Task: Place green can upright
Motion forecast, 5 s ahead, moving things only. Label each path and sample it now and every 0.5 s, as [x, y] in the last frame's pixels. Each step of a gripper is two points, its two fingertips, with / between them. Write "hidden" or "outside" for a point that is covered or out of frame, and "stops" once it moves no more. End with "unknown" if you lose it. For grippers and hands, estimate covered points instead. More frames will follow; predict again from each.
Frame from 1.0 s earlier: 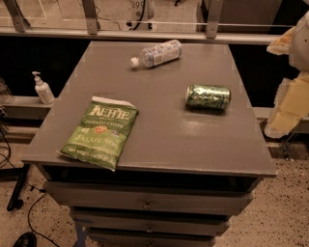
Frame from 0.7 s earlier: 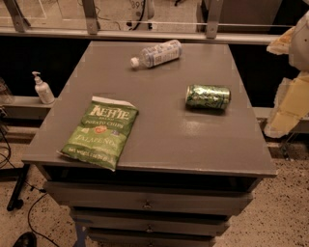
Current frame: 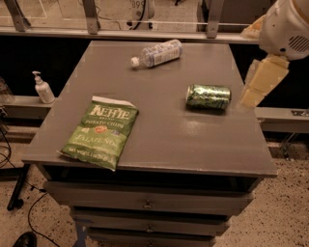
green soda can: [208, 97] [208, 97] [208, 97] [208, 97] [208, 97] [209, 95] [212, 87] [211, 76] [211, 65] [195, 57] [182, 49]
robot gripper: [243, 108]/[242, 35] [218, 110]/[218, 45] [199, 116]/[200, 57] [193, 119]/[196, 65] [195, 121]/[199, 73] [199, 114]/[203, 77] [203, 100]/[205, 78] [202, 87]/[203, 66] [201, 74]/[200, 53] [186, 64]/[187, 45] [173, 55]/[177, 37]

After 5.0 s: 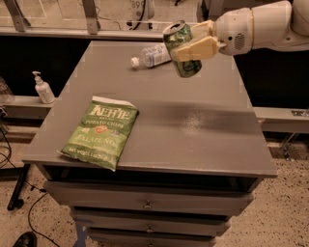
green soda can: [182, 49] [183, 56] [183, 64] [186, 71] [192, 77] [194, 83] [193, 87] [193, 87] [195, 84] stops
robot gripper: [173, 55]/[177, 37] [174, 62]/[179, 44] [175, 69]/[180, 52] [177, 75]/[184, 59] [182, 80]/[190, 65] [185, 88]/[191, 72] [185, 92]/[191, 76] [185, 91]/[191, 75] [187, 88]/[192, 72] [196, 101]/[206, 67] [211, 113]/[223, 72]

